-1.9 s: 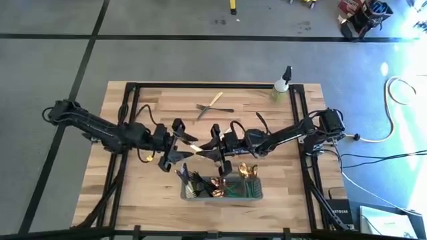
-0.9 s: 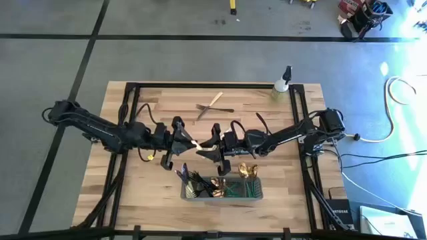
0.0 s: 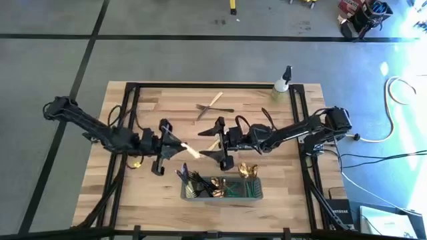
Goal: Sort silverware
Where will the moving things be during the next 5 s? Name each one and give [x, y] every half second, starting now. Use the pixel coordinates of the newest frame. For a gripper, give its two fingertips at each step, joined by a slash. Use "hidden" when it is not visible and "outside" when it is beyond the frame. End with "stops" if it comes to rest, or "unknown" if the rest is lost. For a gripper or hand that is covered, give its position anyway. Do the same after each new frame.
cream-handled knife: [182, 143] [177, 165] [197, 172] [214, 185] [221, 192] stops
left gripper: [187, 147]/[187, 149] [181, 168]/[181, 170] [179, 172]/[178, 174] [174, 172]/[174, 174] [174, 173]/[174, 175] [177, 185]/[177, 186] [178, 202]/[177, 204] [185, 206]/[184, 208] [193, 206]/[193, 208] stops
right gripper: [197, 134]/[199, 152] [206, 131]/[207, 149] [207, 131]/[207, 149] [208, 135]/[209, 152] [211, 154]/[216, 169] [213, 175]/[225, 179] [210, 182]/[222, 184] [209, 185]/[220, 186] [209, 188]/[219, 189] [210, 190]/[217, 191] [212, 191]/[216, 192]

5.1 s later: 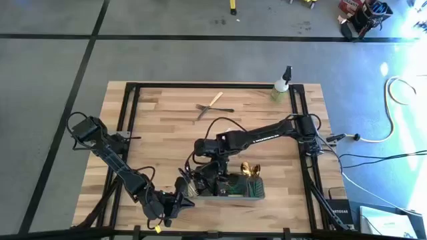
cream-handled knife: [223, 191] [222, 191] [217, 185] [209, 180] [200, 178] [190, 176] [189, 177] [190, 178] stops
left gripper: [195, 204]/[194, 206] [195, 204]/[194, 206] [194, 203]/[194, 205] [191, 203]/[191, 205] [187, 204]/[186, 205] [182, 204]/[181, 206] [180, 189]/[180, 191] [178, 170]/[179, 171] [177, 151]/[178, 152] [191, 122]/[191, 123] [199, 109]/[198, 111]
right gripper: [213, 191]/[216, 192] [214, 190]/[217, 191] [213, 185]/[216, 185] [206, 179]/[209, 180] [195, 174]/[198, 176] [184, 170]/[187, 172] [194, 154]/[197, 157] [209, 134]/[213, 139] [224, 114]/[228, 121] [236, 104]/[238, 110] [241, 98]/[243, 103]

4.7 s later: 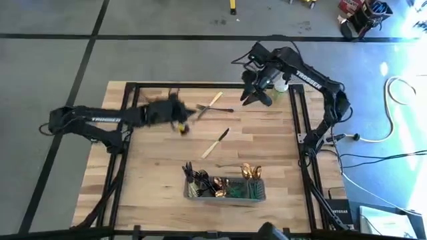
left gripper: [197, 111]/[197, 112] [200, 108]/[199, 111] [204, 106]/[202, 110] [206, 104]/[203, 110] [205, 105]/[202, 110] [205, 105]/[202, 110] [205, 106]/[203, 110] [205, 107]/[203, 111] [205, 107]/[203, 111] [207, 107]/[204, 111] [213, 102]/[207, 109]
right gripper: [240, 101]/[242, 105] [241, 97]/[243, 101] [242, 92]/[243, 97] [242, 91]/[243, 95] [241, 93]/[242, 97] stops

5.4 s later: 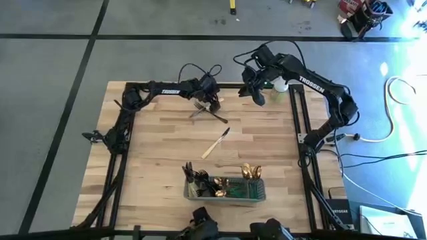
cream-handled knife: [206, 108] [206, 109] [204, 109] [204, 109] [200, 112] [188, 121] [167, 131] [176, 146] [179, 155] [183, 162] [186, 167]
left gripper: [216, 101]/[211, 110] [217, 102]/[213, 111] [215, 104]/[213, 108] [214, 105]/[213, 108] [212, 109]/[211, 112] [201, 121]/[200, 124] [181, 139]/[179, 141] [187, 161]/[185, 163] [189, 171]/[187, 173] [189, 177]/[187, 178] [190, 181]/[188, 182]
right gripper: [238, 93]/[239, 97] [238, 93]/[239, 97] [239, 94]/[240, 98] [239, 94]/[240, 98] [238, 93]/[239, 97] [232, 100]/[234, 104] [220, 116]/[222, 120] [226, 153]/[228, 157] [217, 157]/[220, 161] [206, 147]/[209, 154] [194, 136]/[197, 146]

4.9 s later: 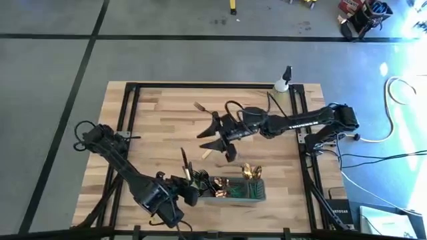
cream-handled knife: [186, 167] [187, 168] [190, 167] [195, 161] [195, 160] [195, 160] [195, 160] [195, 160] [196, 161] [197, 162] [196, 165]
left gripper: [190, 181]/[187, 181] [191, 182]/[189, 183] [191, 181]/[189, 182] [191, 180]/[189, 179] [192, 180]/[189, 179] [192, 180]/[190, 179] [193, 180]/[190, 179] [193, 180]/[190, 180] [193, 181]/[191, 180] [196, 180]/[189, 178] [200, 179]/[186, 175]
right gripper: [197, 137]/[199, 147] [184, 131]/[186, 142] [181, 126]/[183, 137] [186, 134]/[188, 144] [199, 130]/[204, 139] [204, 128]/[209, 135] [203, 127]/[206, 134] [200, 134]/[204, 141] [197, 143]/[202, 149] [197, 148]/[201, 152] [197, 153]/[199, 155]

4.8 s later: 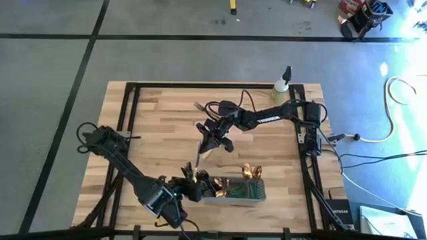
cream-handled knife: [197, 163] [195, 168] [192, 174] [189, 181] stops
left gripper: [199, 179]/[186, 176] [201, 178]/[186, 173] [196, 174]/[187, 169] [192, 171]/[187, 164] [183, 155]/[181, 149] [180, 130]/[180, 124] [185, 114]/[184, 109] [196, 108]/[197, 104] [202, 110]/[204, 106] [204, 112]/[207, 108] [206, 114]/[208, 111]
right gripper: [198, 151]/[200, 153] [195, 157]/[197, 158] [193, 166]/[195, 167] [190, 175]/[193, 176] [190, 153]/[196, 160] [198, 122]/[203, 129] [203, 106]/[206, 112] [206, 108]/[209, 114] [228, 112]/[231, 117] [244, 114]/[243, 119] [247, 115]/[245, 120]

